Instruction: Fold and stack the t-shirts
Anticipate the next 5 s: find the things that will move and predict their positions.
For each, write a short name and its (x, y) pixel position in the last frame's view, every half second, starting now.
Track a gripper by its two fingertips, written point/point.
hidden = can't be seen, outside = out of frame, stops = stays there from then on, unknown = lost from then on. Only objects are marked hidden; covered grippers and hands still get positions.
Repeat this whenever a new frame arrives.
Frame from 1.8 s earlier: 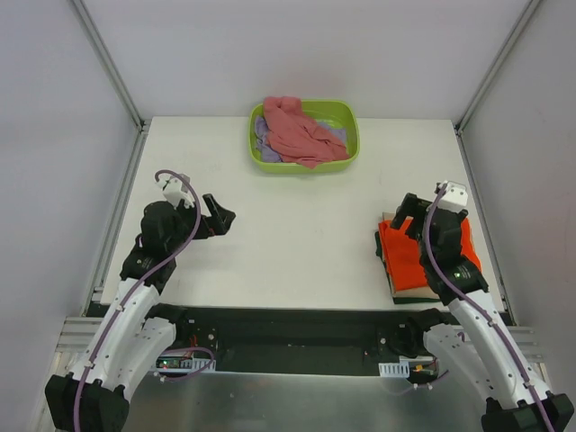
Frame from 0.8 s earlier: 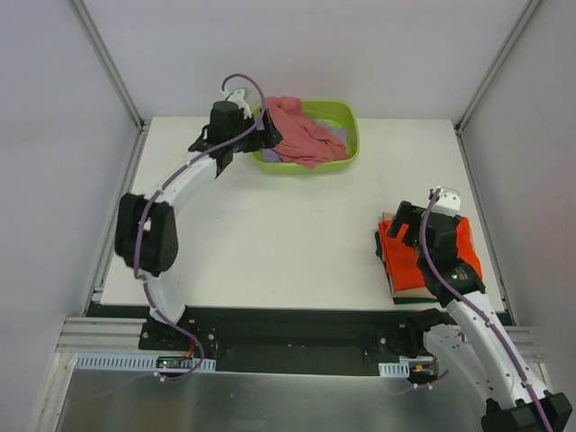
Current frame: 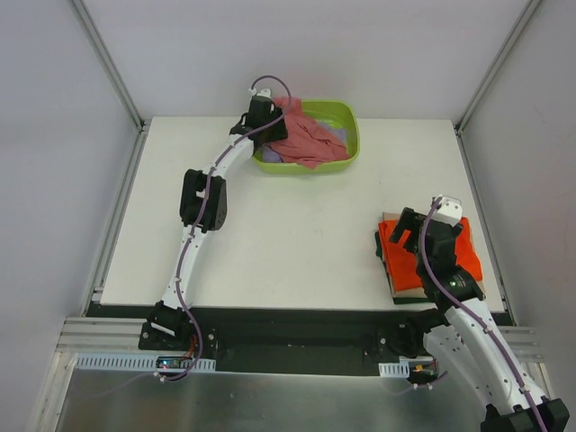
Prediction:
pink t-shirt: (301, 135) (301, 135) (302, 134) (302, 110) (279, 170) (271, 217) (269, 239) (269, 239) (269, 238) (267, 228) (275, 217)
robot's left gripper: (274, 135)/(288, 132) (281, 130)/(287, 130) (289, 116)/(292, 116) (291, 70)/(294, 70) (261, 104)/(264, 105) (226, 196)/(257, 188) (212, 263)/(240, 252) (228, 290)/(242, 283) (240, 285)/(242, 284) (230, 245)/(230, 245) (189, 187)/(190, 187)
robot's right gripper: (398, 223)/(430, 232) (398, 223)/(429, 233) (396, 225)/(427, 233) (396, 222)/(428, 231) (393, 219)/(423, 228) (375, 227)/(405, 230) (325, 247)/(351, 236) (312, 243)/(337, 232) (309, 242)/(333, 232) (330, 222)/(331, 221) (358, 179)/(358, 179)

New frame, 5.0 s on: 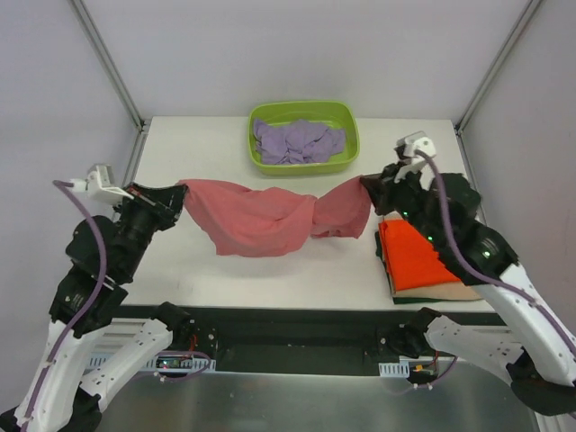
pink t-shirt: (275, 216) (295, 228) (285, 226) (279, 226) (281, 229) (281, 229) (282, 228) (287, 225) (271, 226) stops
robot's left gripper: (184, 184)/(185, 183) (147, 177)/(148, 176) (152, 193)/(152, 192) (176, 198)/(187, 192) (219, 246)/(248, 239) (248, 261)/(274, 264) (257, 255)/(263, 255) (233, 223)/(234, 223) (192, 194)/(193, 194) (192, 171)/(220, 164) (185, 256)/(213, 239)
robot's right gripper: (362, 177)/(362, 177) (429, 189)/(429, 189) (409, 208)/(409, 208) (385, 218)/(385, 218) (386, 219)/(386, 219) (388, 222)/(388, 222) (385, 223)/(385, 223) (388, 222)/(388, 222) (397, 219)/(397, 219) (390, 223)/(390, 223) (384, 226)/(384, 226)

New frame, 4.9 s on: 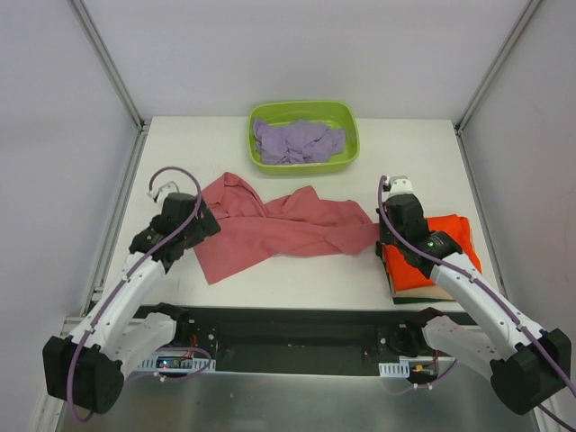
pink t-shirt: (267, 228) (267, 228) (267, 228) (272, 223) (279, 211) (264, 208) (271, 221) (276, 245) (277, 255) (275, 258) (274, 265)
robot's left gripper: (186, 239)/(215, 224) (198, 284)/(215, 271) (211, 278)/(217, 274) (215, 261)/(215, 261) (174, 177)/(174, 177) (64, 149)/(65, 149) (36, 120)/(37, 120) (164, 127)/(165, 126) (198, 169)/(198, 168) (188, 182)/(189, 181) (183, 190)/(184, 190)
robot's right gripper: (385, 226)/(385, 226) (384, 226)/(384, 226) (383, 227)/(383, 227) (383, 227)/(383, 227) (393, 178)/(393, 178) (461, 158)/(461, 158) (494, 126)/(494, 126) (384, 118)/(384, 118) (360, 163)/(360, 163) (365, 180)/(365, 180) (366, 214)/(367, 214)

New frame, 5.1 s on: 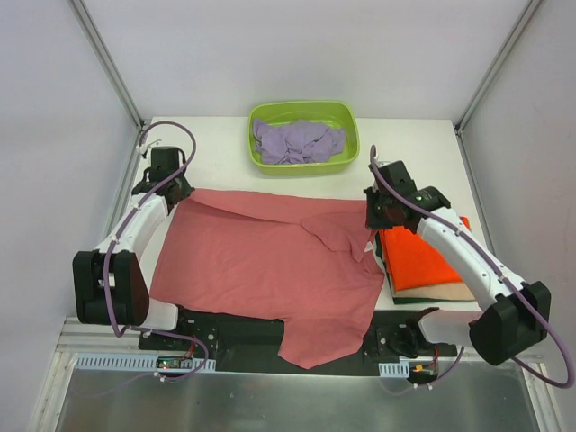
pink t-shirt: (274, 265) (274, 266) (274, 266) (275, 256) (276, 247) stops
robot's left gripper: (182, 191)/(183, 191) (149, 216)/(176, 199) (188, 204)/(212, 187) (182, 217)/(205, 199) (182, 200)/(204, 183) (172, 216)/(196, 195) (186, 257)/(209, 236) (183, 261)/(207, 239) stops
robot's right gripper: (367, 224)/(368, 224) (350, 237)/(360, 234) (327, 223)/(356, 219) (332, 213)/(359, 219) (336, 194)/(362, 200) (318, 209)/(342, 197) (318, 220)/(331, 212) (324, 211)/(324, 211) (318, 219)/(319, 219) (327, 220)/(341, 211) (309, 237)/(314, 220)

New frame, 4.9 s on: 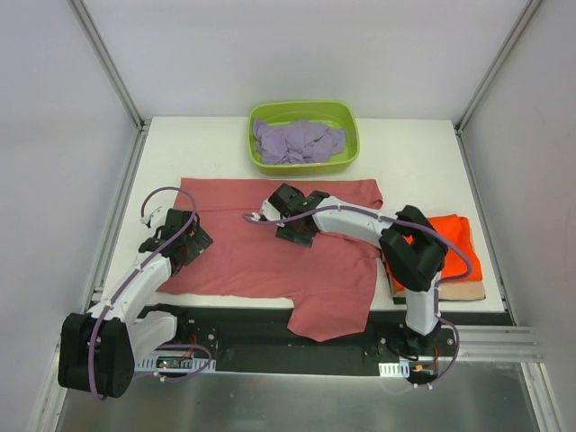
robot's left gripper: (180, 263)/(204, 242) (180, 265)/(205, 244) (180, 265)/(205, 244) (180, 265)/(205, 244) (180, 265)/(205, 244) (179, 265)/(203, 244) (179, 265)/(203, 245) (178, 265)/(203, 245) (176, 259)/(200, 237) (178, 260)/(202, 240) (179, 249)/(202, 229)
robot's right gripper: (308, 239)/(313, 221) (308, 214)/(310, 207) (311, 216)/(311, 216) (305, 214)/(314, 205) (331, 229)/(349, 220) (346, 239)/(359, 234) (352, 237)/(353, 237) (359, 240)/(360, 239) (341, 237)/(370, 230) (335, 249)/(364, 246) (336, 233)/(363, 231)

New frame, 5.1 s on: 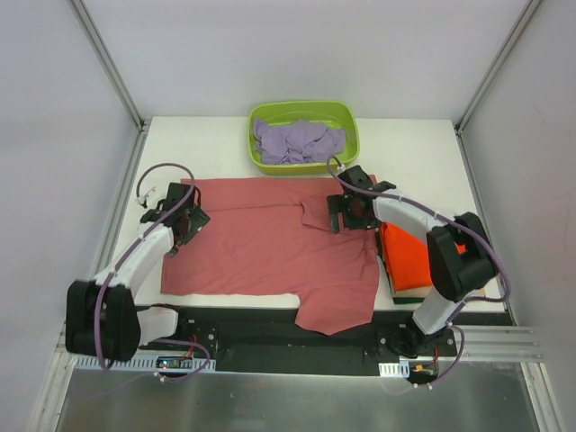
pink t-shirt: (277, 242) (277, 242) (277, 242) (277, 242) (277, 242) (277, 242) (277, 240) (278, 231) (277, 222) (275, 218) (275, 216)
robot's left gripper: (176, 246)/(199, 224) (180, 295)/(199, 269) (183, 297)/(194, 279) (183, 287)/(184, 286) (185, 280)/(185, 280) (185, 279)/(185, 278) (185, 278)/(185, 278) (184, 262)/(185, 261) (187, 243)/(188, 242) (187, 228)/(188, 228) (183, 225)/(191, 214)
robot's right gripper: (336, 231)/(364, 228) (338, 241)/(366, 236) (338, 242)/(367, 237) (327, 252)/(354, 240) (324, 319)/(342, 298) (331, 334)/(344, 318) (340, 313)/(341, 312) (343, 270)/(344, 269) (347, 227)/(348, 226) (347, 207)/(348, 207) (344, 199)/(347, 197)

